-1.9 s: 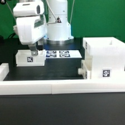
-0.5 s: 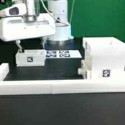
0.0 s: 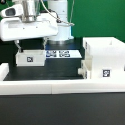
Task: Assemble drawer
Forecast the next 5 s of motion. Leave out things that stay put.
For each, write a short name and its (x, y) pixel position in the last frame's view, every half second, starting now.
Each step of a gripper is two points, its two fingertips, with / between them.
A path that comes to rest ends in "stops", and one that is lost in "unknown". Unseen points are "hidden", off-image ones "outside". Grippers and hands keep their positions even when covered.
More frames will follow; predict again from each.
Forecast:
white drawer tray with knob: (31, 58) (31, 58) (31, 58) (31, 58) (31, 58) (30, 58) (30, 58) (33, 55) (41, 53) (45, 53) (50, 54)
gripper: (23, 52)/(41, 50) (29, 53)/(47, 52) (30, 54)/(47, 52) (36, 58)/(52, 57) (33, 59)/(50, 58) (40, 59)/(45, 59) (42, 59)/(43, 59) (45, 56)/(46, 56) (53, 53)/(54, 53) (56, 53)/(57, 52) (55, 54)/(56, 53)

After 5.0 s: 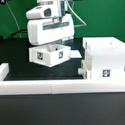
white drawer tray with knob: (50, 54) (52, 55) (55, 55) (58, 56) (60, 57) (62, 58) (63, 58) (64, 59) (65, 59) (67, 58) (68, 58)
gripper: (55, 54)/(56, 53) (55, 53)/(56, 53) (56, 53)/(57, 53) (58, 54)/(58, 54) (58, 55)/(58, 54) (58, 55)/(58, 55) (59, 56)/(59, 56) (61, 56)/(61, 56) (61, 57)/(61, 56) (64, 57)/(64, 57) (64, 57)/(64, 57)

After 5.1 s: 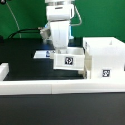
white drawer tray with knob: (69, 58) (70, 58) (71, 58) (70, 58) (71, 59) (71, 58) (72, 58) (74, 58) (75, 58) (77, 58) (80, 58)
gripper: (64, 57)/(64, 56) (64, 57)/(64, 56) (65, 55)/(65, 55) (64, 56)/(64, 55) (64, 57)/(64, 56) (65, 57)/(65, 56) (65, 57)/(65, 57) (67, 57)/(67, 56) (67, 57)/(67, 57) (71, 57)/(70, 56) (71, 57)/(71, 56)

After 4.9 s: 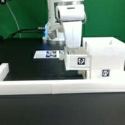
white drawer tray with knob: (79, 58) (82, 58) (83, 59) (83, 59) (83, 59) (83, 59) (89, 58) (99, 58) stops
gripper: (71, 57)/(71, 56) (74, 57)/(74, 57) (74, 56)/(72, 52) (70, 47)/(68, 43) (62, 47)/(61, 43) (59, 56)/(57, 51) (65, 58)/(64, 52) (77, 58)/(76, 52) (63, 57)/(65, 50) (61, 57)/(63, 51) (61, 57)/(63, 51)

